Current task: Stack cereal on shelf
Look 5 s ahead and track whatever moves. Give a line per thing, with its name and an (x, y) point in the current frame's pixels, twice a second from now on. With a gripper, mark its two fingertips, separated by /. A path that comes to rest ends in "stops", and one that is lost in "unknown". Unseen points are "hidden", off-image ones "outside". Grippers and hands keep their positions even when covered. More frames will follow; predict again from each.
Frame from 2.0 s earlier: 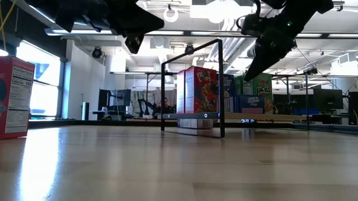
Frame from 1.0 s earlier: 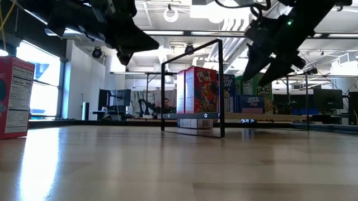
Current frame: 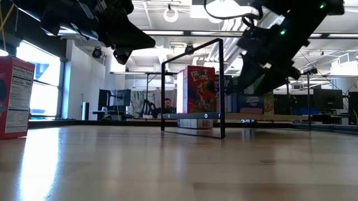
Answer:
blue Frosted Flakes box: (248, 104) (338, 129) (345, 132) (352, 134) (352, 136) (343, 137) (341, 143) (342, 146) (336, 145) (324, 143) (313, 141)
robot's left gripper: (155, 44)/(155, 44) (157, 41)/(156, 41) (156, 43)/(156, 43) (157, 67)/(157, 67) (194, 66)/(194, 66) (214, 61)/(214, 61) (234, 72)/(234, 72) (240, 77)/(240, 77) (246, 87)/(246, 87) (250, 106)/(250, 106) (243, 120)/(243, 120)
robot's right gripper: (240, 96)/(256, 101) (278, 64)/(284, 76) outside outside outside outside outside outside outside (355, 140)/(355, 140) (323, 131)/(323, 131)

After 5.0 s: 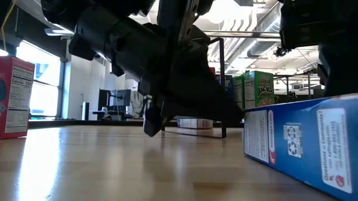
blue Frosted Flakes box: (313, 141) (311, 122) (309, 103) (303, 96) (302, 118) (302, 118) (302, 118) (303, 118) (301, 95) (295, 55) (282, 81)
robot's left gripper: (243, 120)/(243, 120) (253, 103)/(253, 103) (251, 73)/(251, 73) (252, 38)/(252, 38) (234, 68)/(234, 68) (220, 89)/(220, 89) (174, 75)/(174, 75) (173, 72)/(173, 72) (175, 59)/(175, 59) (173, 58)/(173, 58) (172, 55)/(172, 55)
robot's right gripper: (323, 131)/(323, 131) (306, 125)/(306, 125) (278, 89)/(278, 89) (265, 77)/(265, 77) (270, 54)/(270, 55) (273, 50)/(271, 73) (249, 80)/(255, 90) (247, 103)/(255, 109) (253, 111)/(258, 114) (252, 51)/(253, 60) (259, 55)/(260, 64)

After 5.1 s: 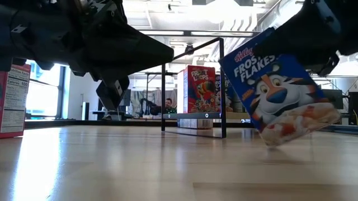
blue Frosted Flakes box: (279, 89) (295, 93) (300, 92) (300, 92) (295, 61) (264, 51) (239, 72) (231, 91) stops
robot's left gripper: (172, 56)/(172, 56) (181, 62)/(181, 62) (184, 63)/(184, 63) (183, 64)/(183, 64) (171, 62)/(171, 62) (159, 42)/(159, 42) (163, 29)/(163, 29) (164, 37)/(164, 37) (166, 36)/(166, 36) (166, 37)/(166, 37) (168, 55)/(168, 55)
robot's right gripper: (257, 54)/(258, 64) (274, 57)/(265, 75) (294, 26)/(278, 52) (303, 47)/(281, 66) (302, 43)/(289, 54) (268, 14)/(258, 18) (242, 69)/(236, 69) (232, 77)/(228, 77) (231, 78)/(226, 76) (226, 66)/(222, 65) (233, 62)/(232, 62)

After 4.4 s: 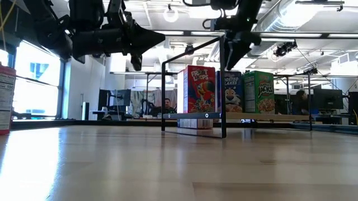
blue Frosted Flakes box: (195, 121) (195, 121) (195, 121) (195, 121) (195, 121) (192, 121) (178, 121) (172, 121) (163, 121) (140, 122) (140, 122)
robot's left gripper: (166, 37)/(166, 37) (167, 48)/(167, 48) (167, 80)/(167, 80) (181, 98)/(181, 98) (183, 109)/(183, 109) (182, 117)/(182, 117) (157, 123)/(157, 123) (172, 108)/(172, 108) (161, 117)/(161, 117) (126, 109)/(126, 109) (155, 100)/(155, 100)
robot's right gripper: (228, 71)/(223, 69) (236, 58)/(234, 59) (219, 42)/(219, 42) (219, 31)/(219, 31) (219, 35)/(219, 35) (218, 35)/(218, 35) (218, 35)/(218, 35) (217, 35)/(217, 35) (218, 35)/(218, 35) (225, 40)/(225, 40) (223, 39)/(223, 39)

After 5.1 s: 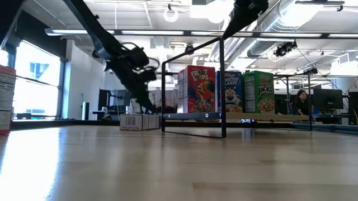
blue Frosted Flakes box: (140, 122) (138, 123) (136, 124) (114, 127) (95, 129) (77, 131) (92, 136) (105, 139) (100, 138) (93, 138) (83, 136)
robot's left gripper: (154, 109)/(154, 109) (140, 122)/(140, 122) (148, 118)/(148, 118) (142, 122)/(142, 122) (138, 104)/(138, 104) (69, 41)/(69, 41) (74, 116)/(74, 116) (104, 115)/(104, 115) (144, 136)/(144, 136) (148, 129)/(148, 129) (146, 129)/(146, 129)
robot's right gripper: (223, 39)/(223, 39) (223, 38)/(223, 38) (223, 38)/(223, 38) (223, 33)/(223, 33) (240, 19)/(240, 19) outside (235, 26)/(235, 26) (238, 60)/(238, 60) (213, 138)/(213, 138) (204, 127)/(204, 127) (202, 143)/(202, 143)

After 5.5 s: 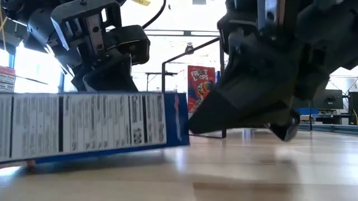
blue Frosted Flakes box: (78, 128) (94, 99) (110, 70) (118, 49) (130, 60) (160, 128) (160, 126) (159, 124) (164, 111) (168, 98) (172, 88)
robot's left gripper: (150, 121)/(150, 121) (158, 75)/(158, 75) (155, 63)/(155, 63) (163, 41)/(163, 41) (139, 39)/(139, 39) (135, 52)/(135, 52) (116, 124)/(116, 124) (133, 121)/(133, 121) (140, 31)/(140, 31) (156, 57)/(156, 57) (156, 46)/(156, 46)
robot's right gripper: (188, 125)/(188, 125) (180, 86)/(180, 86) (181, 51)/(181, 51) (180, 41)/(180, 41) (182, 26)/(182, 26) (178, 29)/(180, 36) (211, 100)/(216, 105) (190, 116)/(191, 117) (187, 49)/(187, 50) (182, 67)/(183, 68) (180, 43)/(180, 44)

